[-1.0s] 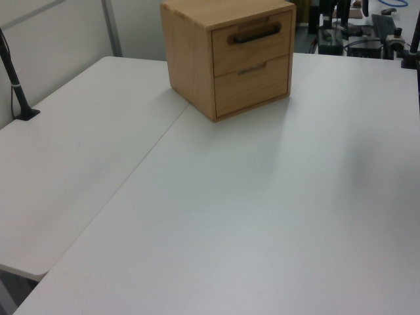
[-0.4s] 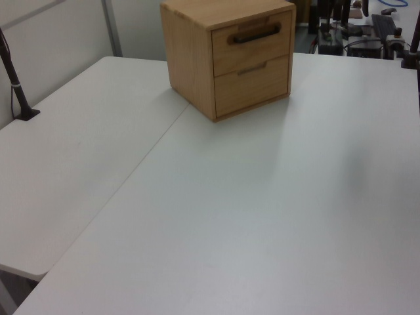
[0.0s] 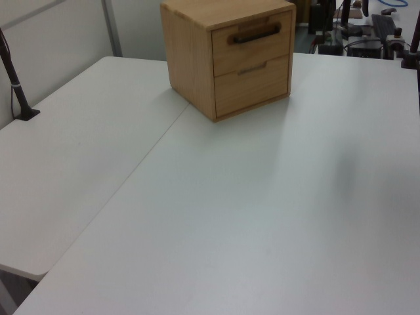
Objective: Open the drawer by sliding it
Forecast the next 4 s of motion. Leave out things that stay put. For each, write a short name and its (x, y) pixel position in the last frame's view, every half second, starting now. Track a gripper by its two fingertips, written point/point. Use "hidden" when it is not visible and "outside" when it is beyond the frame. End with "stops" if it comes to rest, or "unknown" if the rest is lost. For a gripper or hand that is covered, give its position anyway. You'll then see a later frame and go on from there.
wooden drawer with black handle: (234, 35) (234, 35) (234, 35) (235, 36) (236, 36) (248, 42) (273, 54) (277, 56) (277, 56)
robot gripper: (318, 43)/(327, 37) (302, 37)/(296, 22) (272, 39)/(264, 21) (258, 46)/(253, 30) (258, 45)/(255, 33) (272, 49)/(271, 39) (305, 54)/(302, 43) (322, 59)/(315, 50) (335, 50)/(333, 40)

